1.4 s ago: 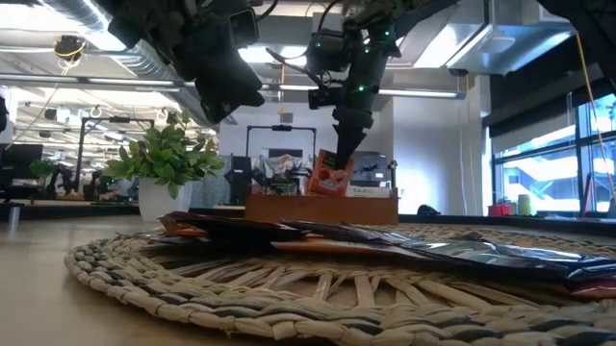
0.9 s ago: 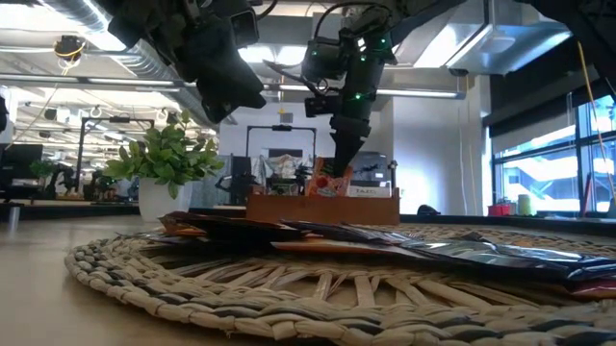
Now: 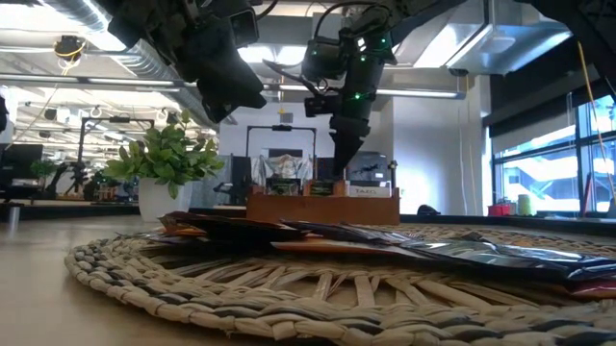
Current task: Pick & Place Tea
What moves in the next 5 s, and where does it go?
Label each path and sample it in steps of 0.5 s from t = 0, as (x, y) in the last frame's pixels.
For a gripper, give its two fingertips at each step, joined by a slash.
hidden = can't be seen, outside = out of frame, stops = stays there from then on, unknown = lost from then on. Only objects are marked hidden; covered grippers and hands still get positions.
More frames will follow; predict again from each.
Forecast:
robot's left gripper: (265, 103)/(262, 90) (267, 100)/(264, 88) (296, 53)/(291, 40) (320, 46)/(311, 19) (326, 52)/(316, 21) (275, 150)/(280, 138) (252, 167)/(262, 160) (239, 175)/(250, 169) (212, 191)/(223, 186) (184, 210)/(217, 198) (188, 216)/(226, 200)
robot's right gripper: (336, 174)/(337, 173) (348, 151)/(348, 152) (391, 126)/(386, 132) (414, 118)/(402, 130) (411, 129)/(399, 142) (371, 123)/(365, 131) (367, 127)/(362, 134) (383, 142)/(376, 147) (314, 109)/(313, 112) (271, 199)/(271, 196) (268, 199)/(268, 197)

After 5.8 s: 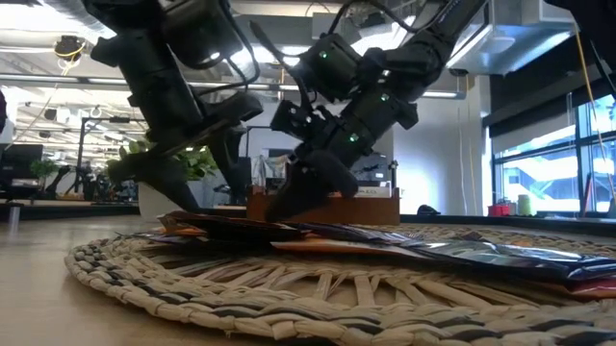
orange tea packet: hidden (237, 218) (237, 218) (239, 218) (240, 218) (240, 219) (242, 214) (235, 174) (214, 146) (219, 157) (193, 156)
robot's left gripper: (203, 217)/(241, 198) (196, 219)/(236, 202) (208, 215)/(246, 195) (215, 226)/(243, 213) (224, 219)/(239, 212) (225, 218)/(231, 215) (229, 212)/(230, 212) (233, 155)/(233, 155) (215, 127)/(215, 127) (221, 134)/(221, 134) (206, 128)/(206, 127)
robot's right gripper: (266, 223)/(266, 219) (269, 232)/(268, 228) (269, 232)/(268, 229) (270, 234)/(270, 230) (270, 234)/(270, 230) (270, 234)/(270, 230) (269, 231)/(268, 227) (296, 178)/(294, 177) (312, 151)/(306, 157) (304, 137)/(298, 145) (288, 115)/(281, 125)

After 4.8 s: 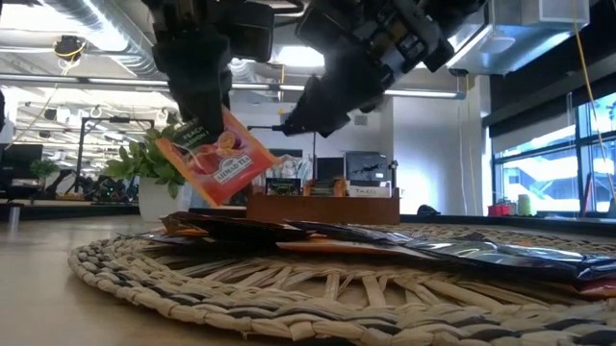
orange tea packet: (216, 156) (159, 156) (158, 139) (158, 122) (157, 106) (208, 128) (220, 140) (242, 128) (239, 131) (239, 127) (265, 84)
robot's left gripper: (218, 132)/(218, 131) (166, 126)/(166, 125) (116, 109)/(115, 108) (122, 91)/(121, 91) (161, 71)/(160, 70) (209, 99)/(208, 99) (220, 113)/(220, 113) (239, 101)/(239, 100) (238, 102)/(238, 102) (239, 100)/(239, 86) (225, 60)/(228, 49)
robot's right gripper: (293, 121)/(285, 130) (294, 116)/(283, 132) (288, 118)/(279, 141) (256, 127)/(261, 147) (257, 144)/(258, 163) (252, 99)/(244, 133) (252, 96)/(245, 133) (251, 106)/(247, 126) (251, 113)/(249, 120) (251, 118)/(251, 119) (283, 105)/(283, 105)

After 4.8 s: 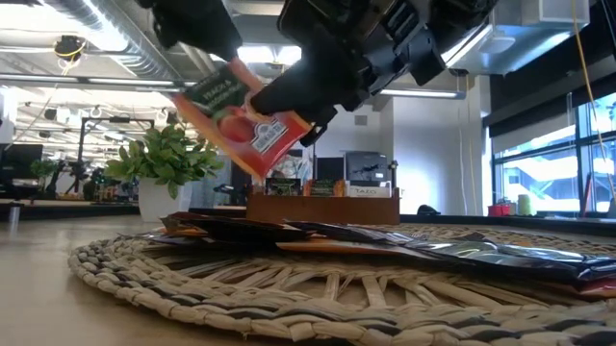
orange tea packet: (242, 117) (301, 33) (311, 11) (308, 5) (306, 1) (305, 11) (305, 42) (304, 47) (305, 49) (306, 49) (329, 87)
robot's left gripper: (237, 60)/(239, 48) (255, 56)/(257, 40) (302, 35)/(302, 23) (315, 35)/(316, 23) (315, 29)/(315, 25) (315, 36)/(315, 34) (309, 75)/(309, 73) (307, 79)/(308, 76) (307, 81)/(307, 78) (308, 80)/(308, 76) (303, 97)/(305, 85)
robot's right gripper: (257, 107)/(257, 107) (313, 35)/(313, 36) outside outside outside outside/(316, 3) outside/(333, 28) (321, 18)/(312, 40) (316, 25)/(313, 31) (317, 26)/(317, 27) (336, 67)/(336, 67)

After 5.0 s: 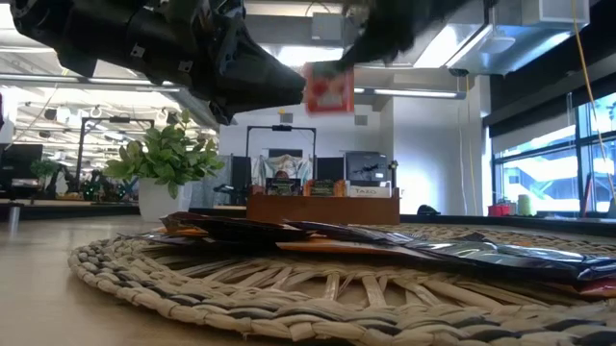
orange tea packet: (329, 87) (334, 131) (326, 160) (322, 193) (326, 200) stops
robot's left gripper: (303, 97)/(305, 85) (301, 102)/(303, 92) (300, 104)/(302, 95) (300, 105)/(302, 95) (299, 109)/(300, 100) (299, 109)/(300, 100) (299, 109)/(300, 100) (292, 98)/(287, 78) (326, 104)/(317, 79) (320, 181)/(307, 156) (313, 222)/(307, 208)
robot's right gripper: (336, 67)/(336, 67) (343, 115)/(343, 115) (332, 144)/(332, 144) (326, 177)/(326, 177) (330, 184)/(331, 184) (330, 184)/(330, 184) (327, 155)/(331, 155) (340, 114)/(332, 124) (377, 119)/(368, 139) (404, 212)/(401, 230) (405, 215)/(405, 236)

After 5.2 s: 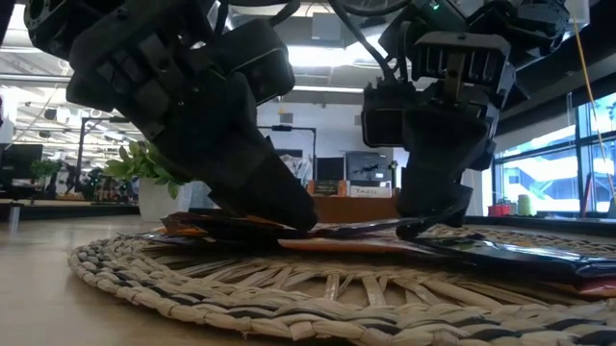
dark purple tea packet: (373, 226) (381, 224) (390, 222) (395, 222) (387, 222) (389, 181) (385, 170) (380, 158) (368, 150) (363, 145) (366, 135)
robot's left gripper: (314, 222)/(311, 210) (316, 223)/(313, 211) (313, 226)/(314, 210) (311, 231)/(315, 216) (304, 236)/(307, 221) (307, 203)/(308, 183) (333, 148)/(339, 132) (335, 156)/(345, 142) (342, 148)/(349, 136) (346, 140)/(347, 138) (342, 147)/(343, 146)
robot's right gripper: (404, 213)/(404, 235) (402, 201)/(401, 226) (411, 208)/(414, 233) (415, 197)/(419, 226) (414, 220)/(415, 233) (417, 173)/(417, 173) (400, 147)/(400, 147) (405, 149)/(405, 149) (389, 143)/(389, 143) (383, 140)/(383, 140) (385, 126)/(382, 127)

